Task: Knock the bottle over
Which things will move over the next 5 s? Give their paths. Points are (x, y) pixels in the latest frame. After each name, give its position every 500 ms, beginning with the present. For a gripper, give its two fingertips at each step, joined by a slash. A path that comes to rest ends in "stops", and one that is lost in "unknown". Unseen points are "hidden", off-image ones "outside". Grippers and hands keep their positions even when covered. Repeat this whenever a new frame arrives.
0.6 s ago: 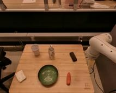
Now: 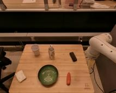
robot's right gripper: (89, 67)/(86, 54) (89, 67)/(86, 54) (89, 67)/(86, 54) (88, 66)/(85, 53) (85, 61)/(80, 49) (80, 58)/(76, 46) (78, 57)/(73, 46) (76, 56)/(70, 46) (74, 54)/(68, 45) (73, 54)/(67, 45) (72, 54)/(66, 45)

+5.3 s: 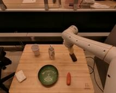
robot's right gripper: (71, 54)/(64, 45) (70, 53)/(63, 44) (69, 53)/(62, 44) (68, 53)/(60, 44) (67, 53)/(60, 44) (67, 53)/(59, 45) (66, 53)/(58, 45) (65, 52)/(58, 45) (63, 51)/(59, 47) (61, 49)/(60, 48) (54, 48)/(54, 48)

